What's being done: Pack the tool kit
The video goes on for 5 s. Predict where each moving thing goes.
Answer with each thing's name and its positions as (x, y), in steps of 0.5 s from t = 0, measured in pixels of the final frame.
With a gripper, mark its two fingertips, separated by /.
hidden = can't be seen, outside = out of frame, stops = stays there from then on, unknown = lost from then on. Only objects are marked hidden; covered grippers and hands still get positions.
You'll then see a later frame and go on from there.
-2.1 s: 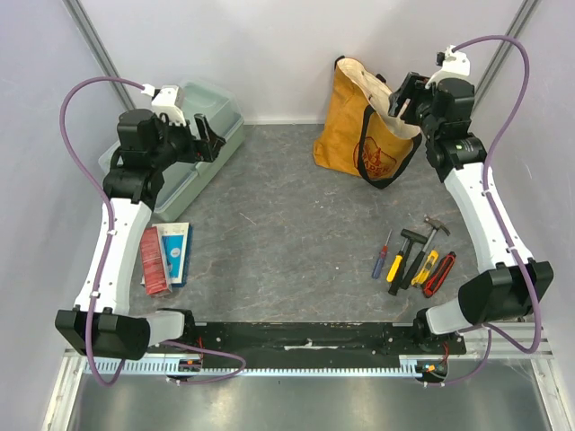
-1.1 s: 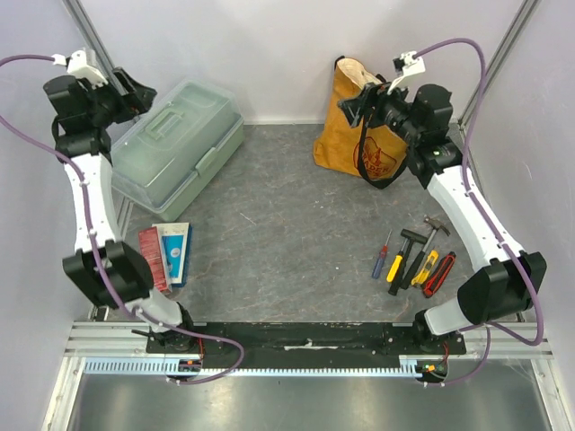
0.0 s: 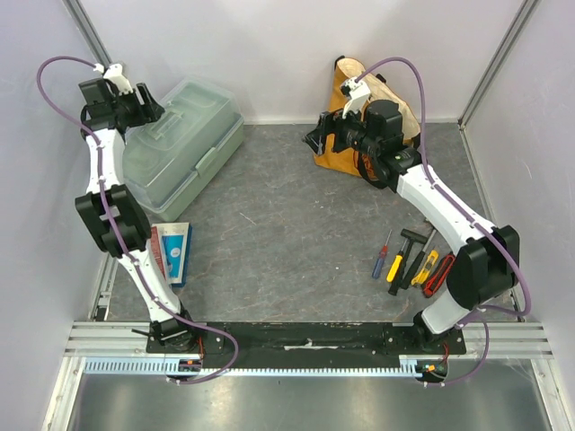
green toolbox with clear lid: (174, 149) (175, 149) (187, 150) (234, 157) (250, 165) stops
robot's left gripper: (144, 114)/(162, 110) (140, 118)/(162, 115) (153, 119)/(170, 117) (210, 130)/(224, 128) (217, 141)/(234, 137) (215, 148)/(233, 144) (217, 151)/(234, 147) stops
robot's right gripper: (304, 137)/(326, 127) (304, 141)/(326, 131) (305, 148)/(327, 139) (304, 156)/(326, 150) (302, 157)/(323, 158) (293, 169)/(307, 180) (288, 169)/(294, 181) (288, 171)/(292, 183) (287, 175)/(290, 186) stops

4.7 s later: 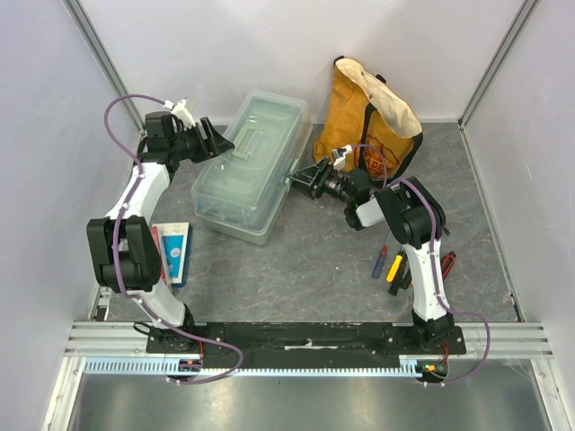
robot's right gripper: (287, 176)/(289, 183) (287, 176)/(290, 183) (287, 174)/(291, 181) (286, 172)/(292, 183) (285, 170)/(289, 178) (286, 171)/(289, 178) (287, 167)/(292, 173) (285, 163)/(289, 174) (286, 164)/(287, 171) (286, 162)/(289, 170) (287, 157)/(294, 167)

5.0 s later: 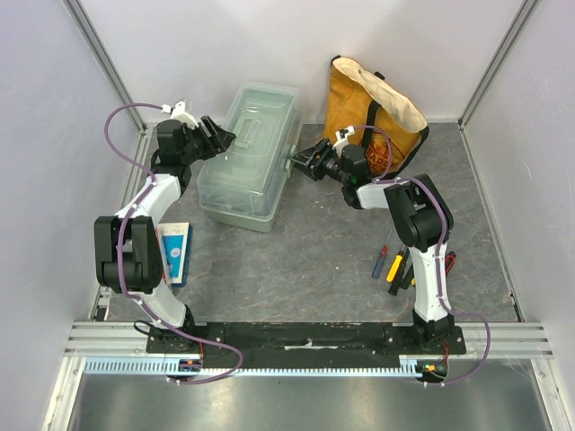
green toolbox with clear lid: (250, 156) (253, 159) (256, 161) (258, 161) stops
robot's left gripper: (223, 146)/(238, 141) (226, 148)/(241, 142) (229, 160)/(244, 156) (229, 160)/(244, 156) (228, 161)/(243, 157) (227, 161)/(244, 157) (228, 161)/(244, 157) stops

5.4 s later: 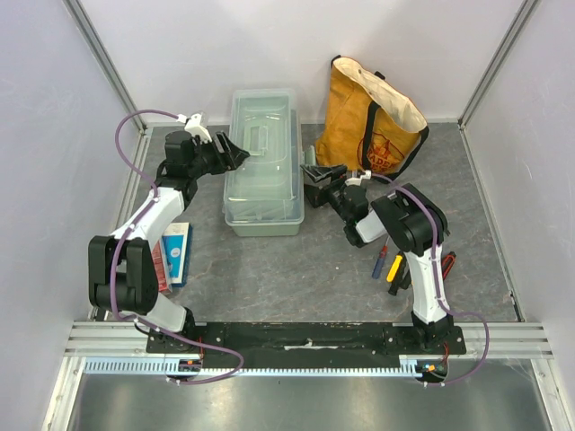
robot's left gripper: (234, 163)/(250, 160) (234, 166)/(252, 161) (233, 172)/(251, 166) (223, 167)/(241, 161) (234, 183)/(248, 179) (234, 182)/(247, 179) (233, 175)/(247, 171) (247, 149)/(259, 147) (255, 150)/(266, 147) (259, 146)/(259, 146) (248, 132)/(248, 132)
robot's right gripper: (301, 168)/(301, 185) (304, 161)/(312, 177) (274, 134)/(294, 137) (250, 154)/(264, 154) (240, 150)/(258, 151) (240, 143)/(254, 147) (245, 137)/(254, 143) (246, 137)/(254, 143) (255, 134)/(265, 142) (293, 136)/(307, 144) (315, 171)/(328, 176)

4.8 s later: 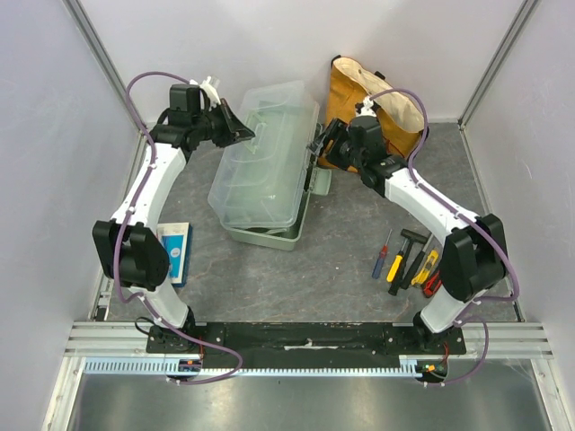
green toolbox with clear lid: (267, 167) (265, 165) (265, 165) (257, 160) (256, 159) (255, 160) (252, 161) (251, 162) stops
robot's left gripper: (253, 134)/(253, 134) (246, 134)/(246, 134) (245, 134)/(245, 134) (204, 133)/(204, 133) (194, 152)/(194, 152) (191, 167)/(199, 160) (187, 183)/(199, 173) (182, 197)/(195, 188) (167, 205)/(180, 196) (158, 205)/(171, 197) (133, 185)/(150, 172)
robot's right gripper: (309, 147)/(325, 154) (315, 181)/(325, 184) (306, 200)/(310, 200) (312, 195)/(314, 196) (330, 190)/(330, 190) (332, 190)/(332, 190) (330, 190)/(331, 191) (330, 191)/(331, 191) (330, 190)/(330, 191) (330, 190)/(331, 191) (325, 167)/(338, 171)

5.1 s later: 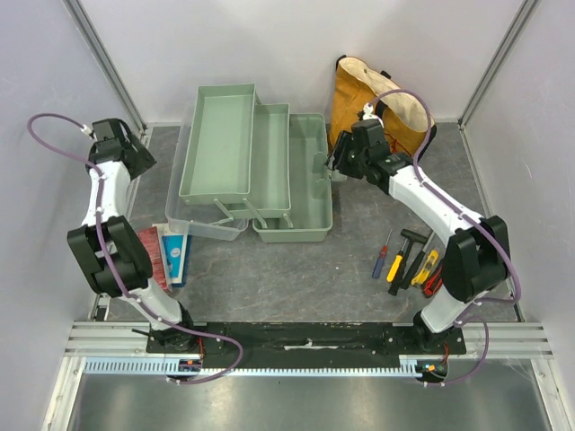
blue and red screwdriver: (382, 257) (382, 257) (382, 257) (378, 256) (363, 192) (306, 164) (274, 161) (269, 167) (268, 172) stops
robot's left gripper: (129, 179)/(149, 165) (137, 144)/(159, 130) (151, 144)/(169, 130) (160, 143)/(177, 129) (192, 139)/(209, 131) (191, 143)/(211, 138) (193, 151)/(213, 146) (190, 154)/(210, 150) stops
robot's right gripper: (328, 163)/(343, 167) (372, 201)/(390, 208) (377, 251)/(391, 255) (376, 255)/(381, 256) (372, 204)/(372, 204) (294, 162)/(294, 162) (274, 157)/(274, 157) (262, 165)/(276, 164) (307, 145)/(326, 146) (377, 239)/(388, 241) (388, 250)/(404, 255)

